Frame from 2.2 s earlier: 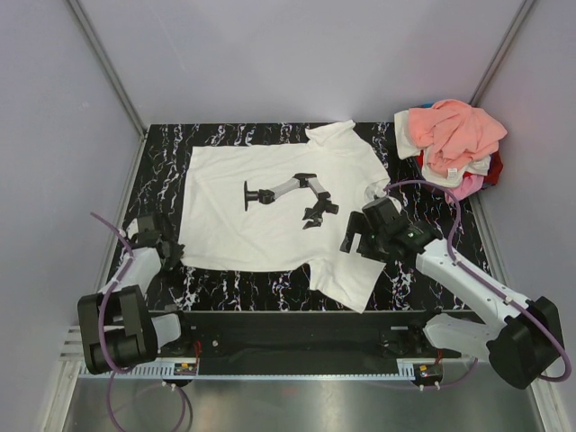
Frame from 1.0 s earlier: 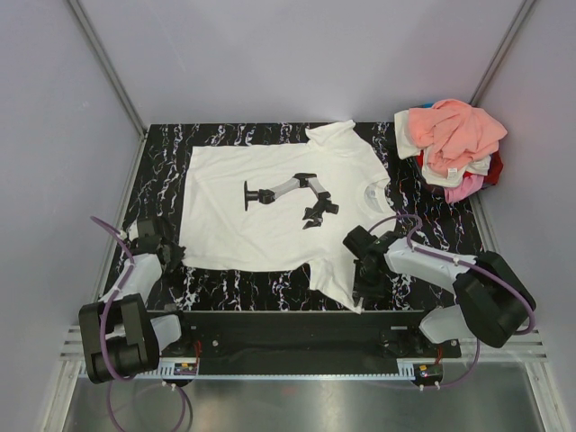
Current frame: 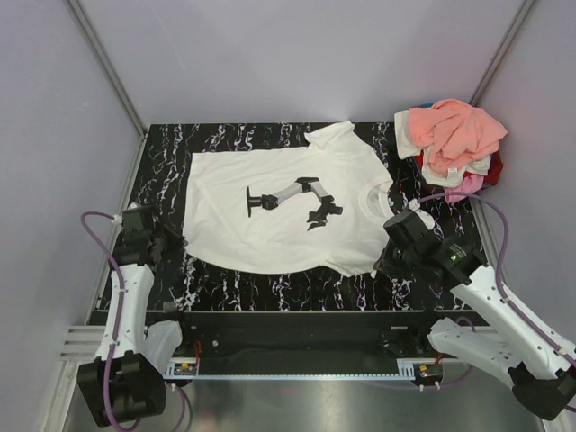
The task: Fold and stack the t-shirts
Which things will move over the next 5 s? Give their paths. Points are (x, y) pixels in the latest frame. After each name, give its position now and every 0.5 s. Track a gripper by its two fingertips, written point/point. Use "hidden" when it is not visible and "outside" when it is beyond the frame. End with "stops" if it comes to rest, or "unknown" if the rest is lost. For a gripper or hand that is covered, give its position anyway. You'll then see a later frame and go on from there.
white t-shirt with robot arm print: (290, 207) (290, 205) (292, 197) stops
robot's left gripper: (185, 243)/(185, 243) (184, 242)/(184, 242) (184, 234)/(184, 234) (186, 229)/(186, 229) (185, 226)/(185, 226) (175, 231)/(193, 221) (174, 256)/(194, 239) (184, 262)/(201, 243) (182, 259)/(197, 241) (185, 250)/(194, 238) (181, 237)/(181, 237)
robot's right gripper: (376, 266)/(376, 266) (368, 237)/(368, 237) (365, 195)/(365, 195) (364, 179)/(364, 179) (362, 177)/(362, 177) (355, 171)/(379, 175) (383, 200)/(405, 210) (385, 229)/(402, 240) (391, 227)/(396, 231) stops

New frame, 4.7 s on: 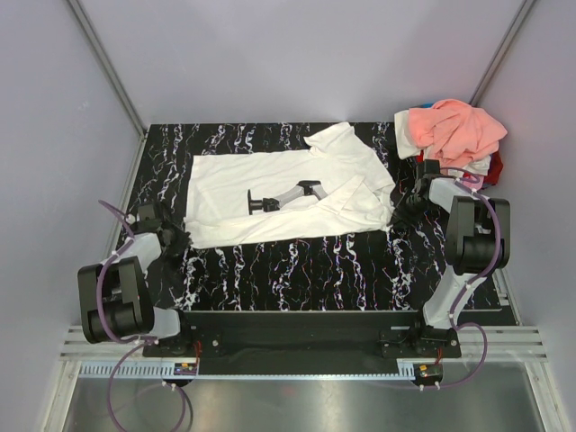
white t-shirt with robot arm print: (293, 193) (296, 200) (298, 207) stops
robot's left gripper: (189, 243)/(190, 242) (174, 237)/(174, 237) (167, 266)/(180, 249) (174, 244)/(186, 230) (208, 253)/(219, 244) (211, 247)/(221, 239) (212, 247)/(221, 240) (213, 246)/(222, 240) (214, 246)/(222, 239) (204, 248)/(217, 238) (203, 259)/(215, 248)
robot's right gripper: (390, 226)/(391, 227) (397, 232)/(398, 233) (400, 239)/(420, 256) (383, 220)/(399, 230) (354, 219)/(359, 222) (350, 219)/(356, 223) (348, 219)/(351, 220) (346, 211)/(346, 211) (331, 184)/(342, 191) (354, 197)/(377, 209) (397, 233)/(414, 248)

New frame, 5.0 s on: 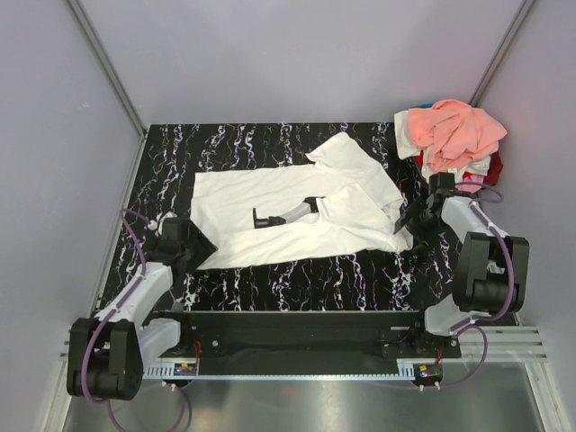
robot's left gripper: (203, 259)/(215, 248) (203, 260)/(214, 249) (204, 257)/(207, 254) (184, 266)/(189, 260) (175, 242)/(191, 223) (195, 185)/(208, 171) (195, 168)/(209, 157) (206, 172)/(215, 166) (210, 171)/(210, 171) (208, 185)/(208, 185) (214, 193)/(214, 193)
robot's right gripper: (397, 233)/(414, 248) (404, 238)/(406, 240) (404, 237)/(405, 238) (403, 253)/(408, 258) (406, 220)/(426, 243) (373, 215)/(395, 232) (370, 220)/(392, 235) (371, 221)/(394, 237) (368, 207)/(391, 222) (365, 170)/(387, 184) (351, 137)/(369, 150)

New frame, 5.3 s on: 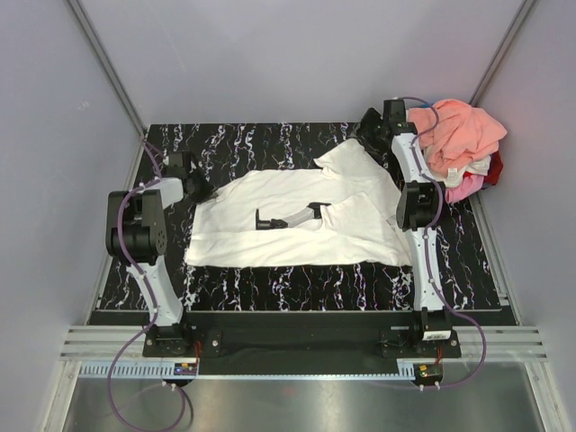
white t-shirt with robot arm print: (302, 214) (302, 214) (302, 215) (302, 213) (301, 215) (300, 222) (300, 227) (301, 230) (299, 228) (290, 215) (268, 230)
robot's left gripper: (216, 194)/(216, 194) (218, 197)/(218, 197) (217, 195)/(217, 195) (205, 167)/(205, 167) (197, 174)/(197, 174) (187, 183)/(187, 183) (188, 203)/(188, 203) (167, 223)/(181, 212) (210, 229)/(224, 223) (218, 244)/(230, 240) (263, 304)/(276, 301)
robot's right gripper: (349, 137)/(365, 150) (353, 146)/(356, 149) (356, 150)/(356, 150) (367, 143)/(367, 143) (381, 155)/(381, 155) (391, 168)/(391, 168) (396, 188)/(396, 188) (399, 219)/(414, 235) (369, 239)/(386, 254) (351, 191)/(365, 203) (289, 154)/(302, 167)

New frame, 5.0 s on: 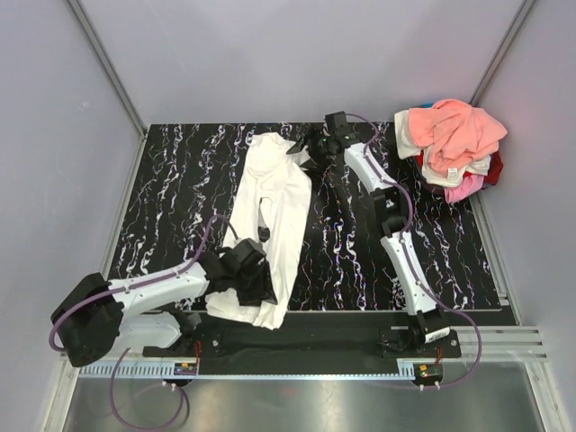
robot's left gripper: (263, 304)/(276, 301) (269, 279)/(287, 275) (272, 295)/(286, 298) (299, 313)/(312, 318) (291, 312)/(304, 318) (294, 313)/(294, 313) (264, 311)/(267, 311) (230, 310)/(244, 311) (249, 291)/(270, 293) (238, 290)/(259, 290) (245, 291)/(265, 291)
robot's right gripper: (289, 154)/(301, 167) (304, 147)/(321, 162) (324, 189)/(347, 200) (336, 215)/(361, 226) (336, 218)/(360, 229) (336, 219)/(360, 230) (335, 222)/(359, 233) (333, 224)/(356, 234) (316, 213)/(339, 222) (299, 176)/(317, 185) (307, 170)/(307, 170)

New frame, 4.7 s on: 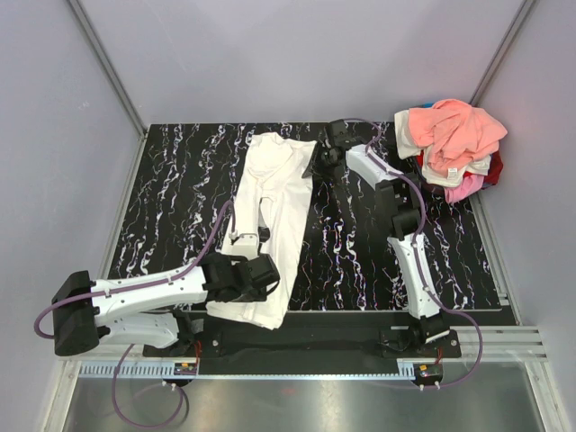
white t-shirt with robot arm print: (267, 230) (272, 221) (275, 217) (275, 217) (275, 217) (282, 216) (288, 217) stops
robot's left gripper: (239, 292)/(260, 292) (247, 292)/(267, 292) (237, 278)/(258, 275) (218, 274)/(239, 268) (218, 281)/(238, 274) (222, 289)/(239, 282) (232, 302)/(247, 298) (243, 300)/(257, 297) (244, 299)/(260, 296) (243, 294)/(260, 290) (250, 297)/(254, 296)
robot's right gripper: (304, 178)/(310, 181) (311, 163)/(315, 165) (322, 159)/(342, 169) (299, 265)/(322, 272) (290, 297)/(297, 299) (312, 290)/(312, 290) (322, 294)/(340, 297) (323, 297)/(341, 301) (323, 298)/(340, 301) (321, 301)/(340, 305) (322, 300)/(331, 301)

